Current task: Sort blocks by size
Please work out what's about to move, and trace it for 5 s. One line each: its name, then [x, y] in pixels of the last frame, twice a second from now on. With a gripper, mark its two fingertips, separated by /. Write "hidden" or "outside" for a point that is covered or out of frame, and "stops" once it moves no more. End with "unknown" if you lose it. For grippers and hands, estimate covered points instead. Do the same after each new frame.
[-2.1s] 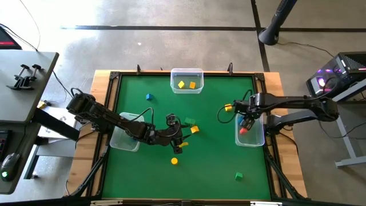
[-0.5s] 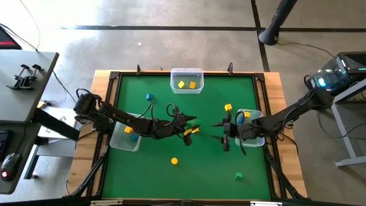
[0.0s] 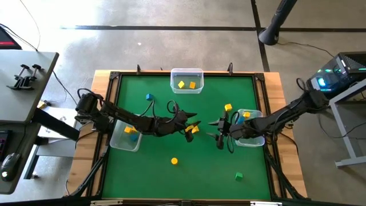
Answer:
robot's left gripper: [197, 113]/[201, 120] [198, 106]/[201, 112] [198, 105]/[201, 111] [180, 102]/[184, 108] [168, 102]/[172, 108] [150, 97]/[153, 102] [143, 88]/[149, 95] [145, 90]/[146, 99] [146, 91]/[147, 100] stops

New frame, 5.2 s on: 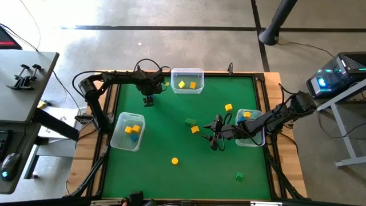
blue cube: [150, 97] hidden hidden [187, 81] [188, 83] [188, 85] [187, 87] stops
robot's left gripper: [149, 92]/[150, 101] [150, 95]/[150, 100] [170, 83]/[170, 87] [186, 77]/[187, 81] [187, 83]/[187, 86] [186, 82]/[187, 88] [195, 82]/[196, 88] [191, 105]/[192, 111] [186, 114]/[188, 120] stops
robot's right gripper: [201, 136]/[203, 128] [201, 136]/[203, 128] [201, 135]/[203, 128] [201, 136]/[203, 128] [201, 136]/[203, 128] [201, 136]/[203, 128] [201, 135]/[203, 127] [201, 137]/[204, 129] [200, 134]/[202, 126] [201, 130]/[203, 123] [208, 121]/[211, 114]

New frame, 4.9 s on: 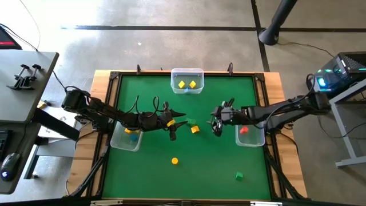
yellow cube: hidden hidden hidden hidden hidden hidden [197, 122] [194, 131] stops
robot's left gripper: [186, 115]/[188, 121] [186, 114]/[188, 120] [186, 114]/[188, 120] [186, 114]/[187, 120] [186, 114]/[187, 120] [186, 114]/[187, 120] [191, 134]/[190, 140] [203, 134]/[201, 139] [191, 120]/[193, 124] [195, 125]/[196, 130] [196, 127]/[197, 131]
robot's right gripper: [207, 122]/[210, 115] [214, 115]/[217, 108] [223, 110]/[224, 103] [228, 110]/[227, 102] [231, 108]/[231, 101] [220, 110]/[220, 106] [195, 126]/[193, 121] [194, 138]/[191, 134] [192, 135]/[190, 131] stops

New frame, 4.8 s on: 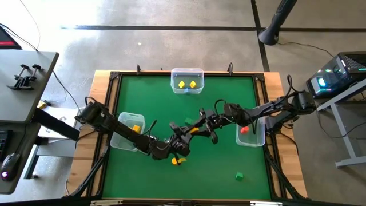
yellow cube: [193, 130] [190, 133] hidden hidden hidden hidden [122, 140] stops
robot's left gripper: [195, 126]/[197, 130] [193, 129]/[194, 133] [150, 124]/[152, 128] [129, 140]/[132, 143] [122, 138]/[128, 143] [128, 134]/[134, 140] [166, 123]/[169, 132] [188, 124]/[191, 133] [191, 126]/[193, 135] [191, 123]/[193, 131] [191, 122]/[193, 130]
robot's right gripper: [192, 134]/[190, 129] [193, 138]/[190, 132] [193, 138]/[191, 132] [193, 139]/[191, 133] [193, 139]/[191, 133] [191, 135]/[190, 128] [194, 135]/[193, 127] [211, 142]/[211, 133] [212, 141]/[211, 132] [211, 136]/[211, 128] [218, 148]/[216, 140]

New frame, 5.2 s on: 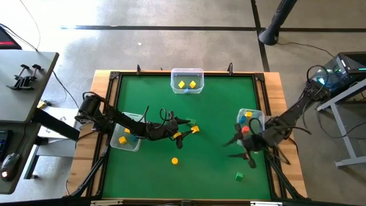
green cube: [239, 177] [239, 177] [239, 177] [239, 177] [239, 177] [239, 177] hidden hidden [185, 85] [183, 87] [182, 88]
small yellow cube: [181, 85] [181, 85] [181, 85] [181, 85] [181, 85] [181, 85] [181, 85] [183, 83] [186, 79] stops
robot's left gripper: [191, 122]/[193, 130] [191, 122]/[193, 130] [191, 121]/[194, 130] [192, 122]/[194, 131] [192, 122]/[194, 131] [191, 123]/[194, 131] [175, 121]/[178, 130] [170, 120]/[174, 128] [175, 124]/[179, 131] [176, 125]/[180, 132] [182, 121]/[186, 128]
robot's right gripper: [226, 156]/[223, 147] [243, 168]/[239, 159] [247, 177]/[242, 170] [245, 179]/[237, 172] [243, 180]/[236, 174] [239, 176]/[235, 173] [210, 139]/[208, 135] [186, 94]/[187, 90] [188, 80]/[192, 73] [201, 93]/[204, 84] [212, 121]/[213, 112]

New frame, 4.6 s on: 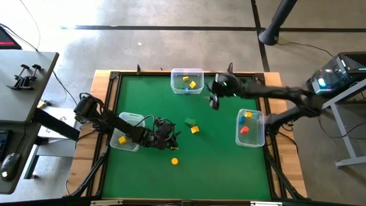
green cylinder: [192, 122] [192, 122] [192, 122] [192, 122] [199, 122] [204, 124] [209, 129] hidden hidden hidden hidden
robot's left gripper: [176, 125]/[181, 131] [185, 121]/[188, 128] [194, 116]/[198, 124] [193, 119]/[196, 126] [202, 120]/[203, 123] [206, 122]/[206, 125] [208, 126]/[209, 130] [206, 124]/[207, 130] [198, 123]/[200, 129] stops
robot's right gripper: [204, 98]/[206, 89] [213, 125]/[214, 116] [213, 128]/[215, 119] [213, 128]/[215, 119] [213, 129]/[215, 120] [212, 134]/[212, 123] [207, 136]/[206, 128] [211, 133]/[212, 127] [252, 124]/[255, 120] [258, 125]/[261, 121] [255, 127]/[257, 121]

